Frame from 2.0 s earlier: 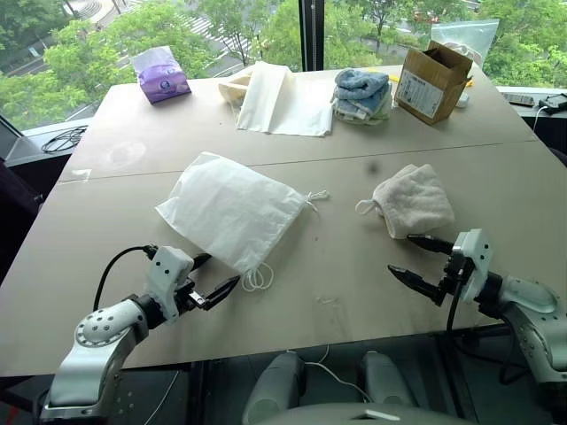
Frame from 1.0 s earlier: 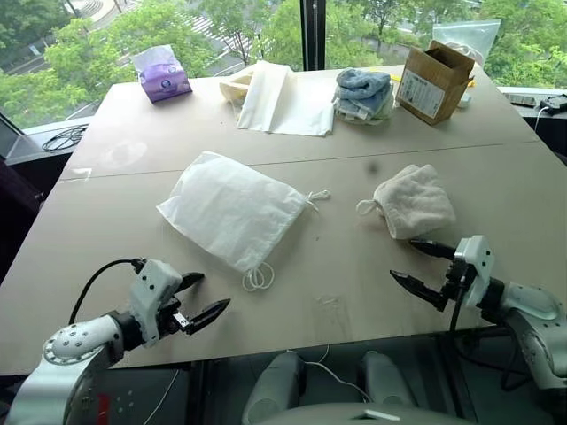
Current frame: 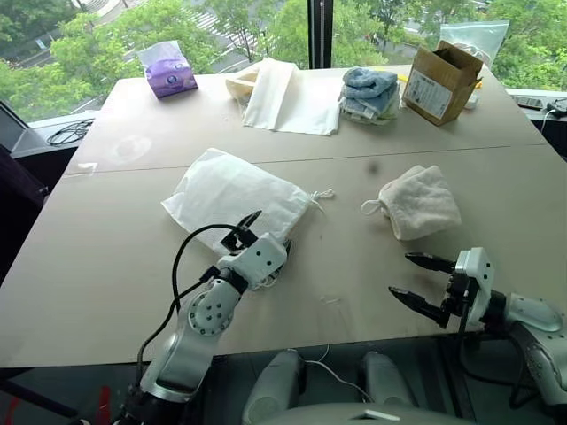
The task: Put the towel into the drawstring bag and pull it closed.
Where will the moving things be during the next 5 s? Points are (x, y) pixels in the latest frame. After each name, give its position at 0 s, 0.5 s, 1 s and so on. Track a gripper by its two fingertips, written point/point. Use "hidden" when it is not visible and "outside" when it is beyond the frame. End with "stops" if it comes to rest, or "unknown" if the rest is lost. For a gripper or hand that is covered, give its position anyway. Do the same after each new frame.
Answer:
white drawstring bag: (237, 207) (236, 203) (230, 197) (239, 165) (252, 144) (248, 160) (239, 179) (239, 179) (238, 177) (233, 174) (253, 172)
beige towel: (420, 203) (420, 203) (420, 203) (420, 203) (413, 200) (412, 201) (411, 202) (411, 202) (411, 202) (411, 202) (405, 203)
left gripper: (261, 211)/(291, 240) (254, 215)/(279, 239) (260, 223)/(264, 229) (252, 176)/(257, 180) (253, 146)/(257, 149) (249, 166)/(262, 177) (241, 192)/(268, 215) (240, 190)/(266, 213) (237, 192)/(255, 210) (239, 189)/(244, 194) (256, 170)/(261, 173)
right gripper: (388, 288)/(405, 255) (390, 284)/(408, 253) (390, 281)/(408, 250) (421, 205)/(451, 185) (408, 203)/(425, 192) (405, 204)/(418, 196) (403, 205)/(414, 199) stops

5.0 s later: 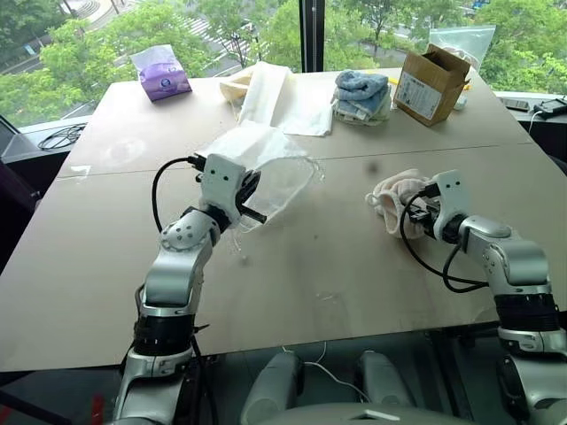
white drawstring bag: (253, 172) (272, 168) (278, 169) (254, 170) (255, 177) (271, 177) (281, 175) stops
beige towel: (405, 203) (356, 217) (317, 217) (302, 199) (286, 192) (291, 185) (298, 186) stops
left gripper: (256, 170)/(261, 173) (265, 165)/(271, 168) (277, 170)/(283, 173) (292, 181)/(298, 185) (298, 186)/(302, 190) (298, 184)/(302, 188) (289, 170)/(294, 173) (287, 166)/(292, 168) stops
right gripper: (406, 206)/(414, 202) (357, 217)/(365, 212) (321, 215)/(329, 210) (312, 194)/(317, 190) (290, 188)/(296, 184) (291, 183)/(300, 176) (289, 186)/(318, 174) (322, 198)/(350, 171) (332, 190)/(364, 172) (337, 176)/(371, 163) (337, 169)/(369, 158)

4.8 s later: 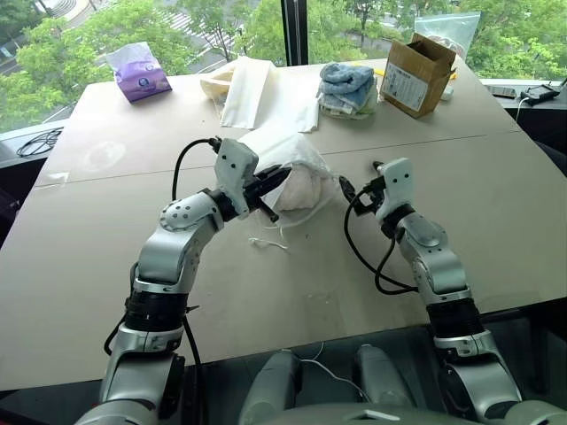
right gripper: (339, 176)/(373, 162) (333, 158)/(364, 151) (383, 151)/(403, 151) (377, 158)/(386, 155) (367, 175)/(377, 169) (358, 191)/(367, 182) (350, 198)/(358, 191) (346, 198)/(353, 189) (352, 201)/(361, 194) (344, 207)/(366, 196) (353, 202)/(363, 196)

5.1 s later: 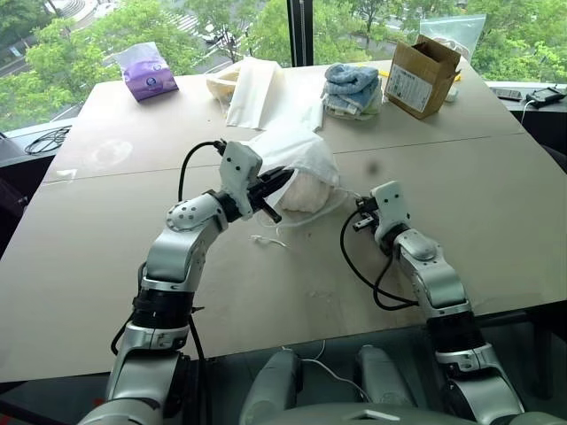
white drawstring bag: (290, 174) (296, 173) (298, 172) (300, 171) (306, 168) (312, 166) (307, 152) (300, 135) (296, 166) (297, 113) (301, 127)
beige towel: (306, 189) (311, 185) (313, 184) (313, 182) (314, 179) (315, 176) hidden hidden hidden hidden hidden
left gripper: (289, 166)/(294, 169) (286, 164)/(300, 176) (265, 189)/(281, 203) (252, 209)/(265, 220) (240, 197)/(249, 203) (228, 185)/(232, 187) (157, 157)/(162, 159) (105, 104)/(110, 105) (133, 98)/(138, 100) (95, 86)/(100, 87) (136, 124)/(141, 126)
right gripper: (356, 200)/(361, 197) (373, 178)/(379, 175) (376, 172)/(381, 170) (379, 174)/(385, 172) (397, 174)/(403, 171) (415, 174)/(421, 171) (463, 168)/(469, 166) (509, 112)/(514, 110) (484, 72)/(491, 70) (530, 60)/(538, 58) (491, 120)/(497, 118)

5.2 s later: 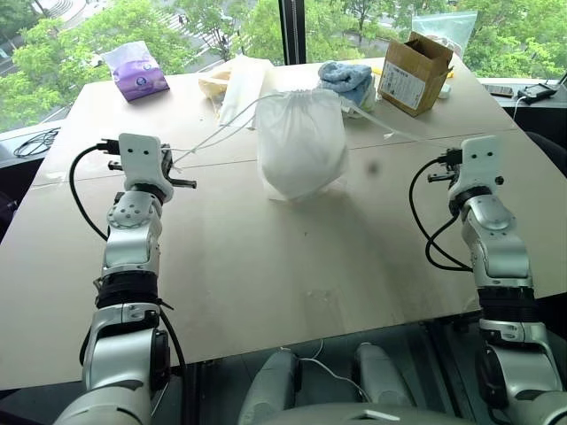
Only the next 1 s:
white drawstring bag: (302, 145) (312, 182) (325, 229)
left gripper: (165, 145)/(169, 148) (212, 183)/(217, 185) (248, 223)/(253, 226)
right gripper: (462, 149)/(467, 147) (415, 188)/(420, 184) (383, 225)/(389, 220)

